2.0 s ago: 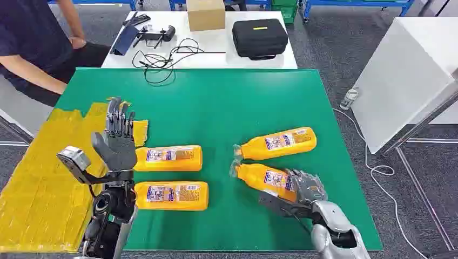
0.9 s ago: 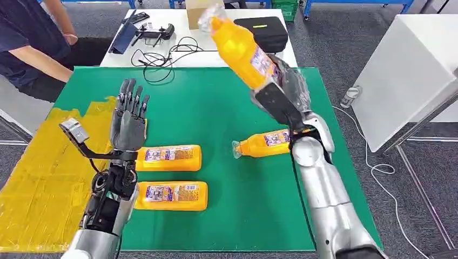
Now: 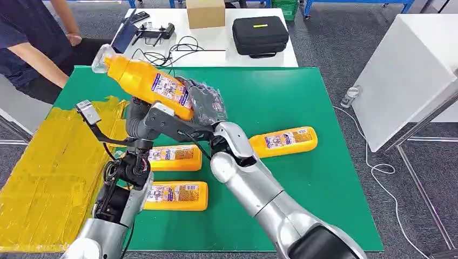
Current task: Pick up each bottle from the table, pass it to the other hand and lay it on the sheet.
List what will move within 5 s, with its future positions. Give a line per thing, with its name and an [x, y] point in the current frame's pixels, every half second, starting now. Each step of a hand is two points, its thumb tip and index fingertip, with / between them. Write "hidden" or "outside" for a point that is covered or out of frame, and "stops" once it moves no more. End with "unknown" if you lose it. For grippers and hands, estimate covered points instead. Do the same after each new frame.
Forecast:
orange juice bottle: [149, 85] [141, 92] [122, 105] [115, 100] [107, 95] [84, 99] [87, 125] [97, 138] [103, 131] [110, 114] [118, 101]
left robot hand: [157, 106]/[139, 75] [157, 102]/[138, 76] [142, 109]/[133, 72] [137, 102]/[121, 76] [131, 95]/[110, 79] [104, 109]/[87, 81] [105, 134]/[94, 105] [114, 147]/[109, 119] [115, 144]/[106, 117] [98, 129]/[71, 102] [67, 109]/[28, 87]
right robot hand: [167, 114]/[177, 77] [160, 120]/[170, 82] [146, 134]/[154, 96] [152, 133]/[160, 89] [158, 131]/[166, 83] [201, 107]/[211, 67] [216, 106]/[223, 68] [218, 113]/[223, 75] [213, 121]/[218, 83] [201, 138]/[205, 99] [179, 164]/[184, 124]

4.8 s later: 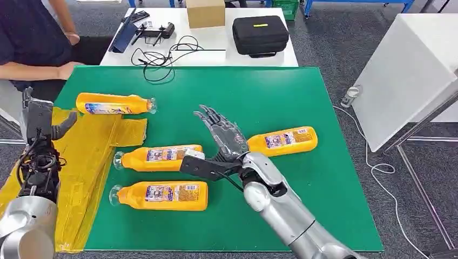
orange juice bottle: [114, 104] [123, 96] [120, 77] [98, 44] [113, 49] stops
orange juice bottle: [162, 196] [162, 196] [162, 196] [161, 197] [158, 198] [155, 153] [191, 83] [186, 64] [159, 67] [129, 73] [116, 94]
left robot hand: [74, 114]/[31, 89] [55, 103]/[24, 86] [39, 95]/[20, 82] [37, 95]/[21, 78] [34, 90]/[21, 76] [38, 95]/[22, 86] [63, 100]/[46, 83] [105, 94]/[88, 66] [118, 93]/[97, 63] [122, 92]/[98, 63] [122, 108]/[102, 73]
right robot hand: [190, 152]/[195, 112] [163, 182]/[167, 141] [145, 207]/[151, 167] [159, 210]/[170, 178] [164, 211]/[172, 181] [174, 176]/[179, 141] [215, 123]/[221, 80] [208, 106]/[217, 63] [182, 108]/[192, 65] [154, 114]/[165, 70] [142, 133]/[150, 91]
human hand on the left: [82, 64]/[81, 69] [102, 69]/[100, 78] [110, 68]/[113, 80] [98, 56]/[115, 68] [97, 59]/[107, 69] outside outside outside outside outside outside

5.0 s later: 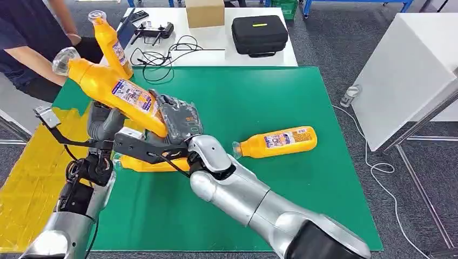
orange juice bottle: [116, 94] [131, 98] [130, 95] [122, 102] [120, 106] [104, 106] [84, 105] [64, 104] [39, 119] [65, 132] [83, 139]
left robot hand: [122, 108]/[102, 73] [127, 99]/[113, 64] [125, 95]/[111, 59] [117, 96]/[110, 62] [116, 98]/[110, 72] [104, 96]/[91, 75] [87, 92]/[67, 75] [74, 90]/[47, 76] [65, 115]/[48, 87] [94, 134]/[87, 104] [108, 145]/[104, 113]
right robot hand: [142, 133]/[150, 91] [155, 131]/[163, 92] [154, 128]/[163, 89] [146, 137]/[154, 97] [145, 140]/[153, 102] [160, 126]/[169, 88] [179, 109]/[190, 71] [199, 91]/[212, 54] [209, 86]/[222, 49] [209, 87]/[220, 53] [207, 91]/[217, 56]

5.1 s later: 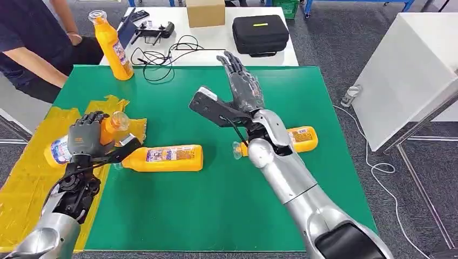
orange juice bottle: [86, 140] [117, 115] [132, 85] [138, 79] [100, 91] [96, 91] [74, 69] [102, 62] stops
orange juice bottle: [278, 143] [278, 143] [278, 143] [278, 143] [278, 143] [279, 143] [286, 152] [290, 155] [291, 156] [274, 138] [257, 120]
left robot hand: [110, 147]/[106, 114] [112, 145]/[99, 108] [98, 123]/[80, 96] [47, 124]/[18, 85] [31, 127]/[1, 87] [30, 127]/[3, 89] [30, 126]/[5, 89] [30, 122]/[3, 81] [30, 118]/[3, 77] [43, 108]/[22, 77] [55, 98]/[42, 77]
right robot hand: [206, 92]/[217, 57] [205, 98]/[216, 64] [209, 102]/[220, 69] [243, 137]/[253, 109] [263, 145]/[271, 120] [270, 152]/[275, 128] [278, 162]/[282, 138] [288, 164]/[293, 139] [291, 165]/[296, 140] [278, 150]/[284, 125] [265, 135]/[271, 110]
human hand on the left: outside outside [83, 62]/[76, 68] [105, 68]/[104, 79] [67, 82]/[69, 95] [77, 76]/[79, 97] [67, 59]/[87, 79] [98, 71]/[105, 84] [97, 69]/[92, 88] outside outside

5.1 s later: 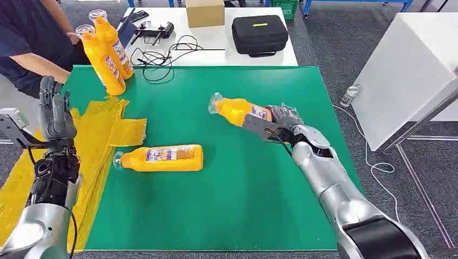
orange juice bottle: [253, 116] [218, 74] [185, 65] [143, 67] [118, 67] [115, 70] [111, 72] [107, 73] [104, 81] [101, 90] [105, 102]
left robot hand: [58, 96]/[46, 77] [107, 101]/[91, 69] [125, 81]/[103, 46] [122, 82]/[98, 53] [116, 92]/[90, 62] [116, 96]/[88, 66] [121, 92]/[97, 56] [126, 88]/[105, 46] [127, 92]/[109, 57] [126, 98]/[113, 73] [128, 110]/[118, 83]
right robot hand: [262, 132]/[268, 107] [232, 99]/[240, 69] [198, 97]/[213, 65] [166, 102]/[178, 68] [145, 101]/[157, 68] [142, 103]/[155, 69] [139, 104]/[153, 70] [137, 106]/[151, 71] [134, 112]/[148, 78] [132, 119]/[145, 86] [137, 103]/[149, 68]

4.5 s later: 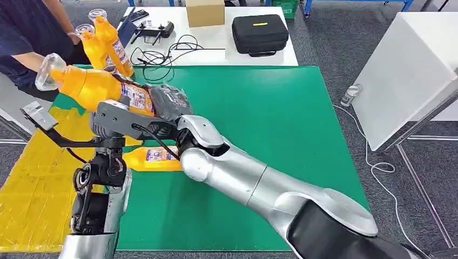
orange juice bottle: [101, 90] [105, 102] [109, 113] [113, 125] [122, 147] [115, 138] [115, 123] [115, 128] [110, 121] [90, 91] [69, 61]
orange juice bottle: [161, 158] [161, 158] [161, 158] [161, 158] [165, 179] [159, 179] [158, 180] [159, 180] [159, 179] [161, 177] [163, 176]
left robot hand: [126, 98]/[113, 73] [128, 110]/[118, 83] [131, 122]/[124, 93] [133, 134]/[129, 102] [140, 153]/[137, 127] [130, 152]/[121, 123] [114, 140]/[100, 113] [80, 122]/[54, 100] [34, 120]/[8, 98] [32, 119]/[8, 99] [30, 118]/[7, 99]
right robot hand: [132, 119]/[145, 86] [137, 103]/[149, 68] [142, 86]/[154, 50] [147, 70]/[158, 32] [127, 93]/[137, 52] [112, 115]/[123, 75] [110, 128]/[121, 90] [123, 162]/[132, 125] [158, 184]/[158, 154] [169, 183]/[170, 154] [180, 182]/[182, 154]
human hand on the left: outside outside outside outside outside outside [69, 61]/[72, 68] [64, 58]/[75, 64] [97, 111]/[93, 123] [82, 92]/[88, 103] [67, 74]/[83, 84]

